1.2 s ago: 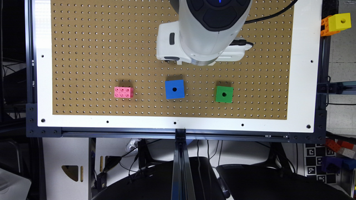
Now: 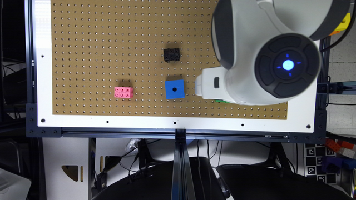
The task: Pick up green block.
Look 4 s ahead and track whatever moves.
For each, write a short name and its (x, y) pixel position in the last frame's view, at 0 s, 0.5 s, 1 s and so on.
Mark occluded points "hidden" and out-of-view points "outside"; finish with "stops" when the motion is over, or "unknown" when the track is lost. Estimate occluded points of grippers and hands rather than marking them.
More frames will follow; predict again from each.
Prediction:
gripper: (227, 90) (231, 90) (228, 89) (223, 90) (223, 94) (225, 95) (225, 97) (224, 98) (229, 98)

